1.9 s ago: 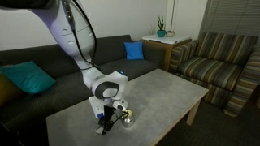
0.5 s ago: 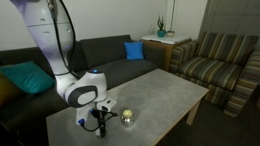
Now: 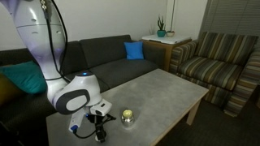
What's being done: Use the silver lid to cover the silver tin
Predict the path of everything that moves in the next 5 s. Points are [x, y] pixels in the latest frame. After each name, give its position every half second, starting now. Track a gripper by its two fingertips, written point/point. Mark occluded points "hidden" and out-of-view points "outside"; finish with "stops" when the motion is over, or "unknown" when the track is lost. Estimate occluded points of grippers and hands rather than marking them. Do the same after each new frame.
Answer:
silver lid: [100, 137] [101, 138] [102, 138] [101, 132] [89, 137] [88, 136] [91, 137] [107, 128] [115, 108] [120, 98] [118, 106]
gripper: [103, 140]/[102, 130] [104, 141]/[103, 132] [105, 141]/[105, 131] [103, 135]/[103, 124] [94, 138]/[92, 128] [91, 138]/[90, 127] [93, 138]/[92, 127] [111, 130]/[108, 120] [126, 97]/[118, 91] [125, 99]/[118, 93] [122, 107]/[116, 101]

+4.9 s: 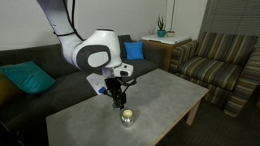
silver lid: [117, 105] [121, 106] [124, 107] [126, 109] [128, 111] [128, 111] [129, 112] [131, 112] [134, 111] [131, 110] [129, 112]
gripper: [122, 107]/[116, 101] [126, 108]/[120, 101] [132, 111]/[127, 103] [130, 113]/[126, 106] [132, 115]/[129, 107] [131, 115]/[128, 107] [132, 116]/[129, 109] [133, 117]/[132, 109] [136, 114]/[135, 106] [132, 114]/[131, 106] [131, 115]/[130, 106]

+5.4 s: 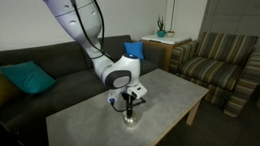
silver lid: [128, 114] [131, 116] [132, 115] [135, 113] [136, 113] [135, 113] [132, 114] [132, 112] [132, 110] [132, 110] [131, 114]
gripper: [130, 117]/[129, 108] [132, 118]/[132, 109] [134, 118]/[134, 109] [137, 117]/[137, 108] [137, 117]/[137, 108] [137, 116]/[137, 107] [134, 116]/[135, 108] [133, 114]/[133, 105] [133, 114]/[134, 106] [133, 113]/[133, 105] [132, 116]/[133, 108]

